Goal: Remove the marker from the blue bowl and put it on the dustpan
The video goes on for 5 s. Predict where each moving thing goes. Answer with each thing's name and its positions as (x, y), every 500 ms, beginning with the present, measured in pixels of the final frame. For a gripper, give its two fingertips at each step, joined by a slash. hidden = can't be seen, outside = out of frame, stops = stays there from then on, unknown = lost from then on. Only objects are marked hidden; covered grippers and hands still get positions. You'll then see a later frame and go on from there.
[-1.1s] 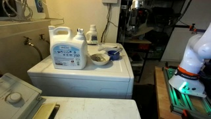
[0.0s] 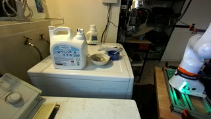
marker: (117, 52) (117, 52) (117, 52) (117, 52) (117, 52) (117, 52) (117, 52) (116, 49) (115, 44) (116, 41) (109, 43)
gripper: (137, 32)/(134, 32) (130, 36)/(129, 37) (121, 40)/(122, 43) (121, 41)/(123, 43) (115, 46)/(118, 49) (115, 50)/(117, 52) (115, 52)/(117, 54) (115, 54)/(115, 54) (116, 45)/(116, 46) (116, 42)/(116, 42) (110, 43)/(109, 44)

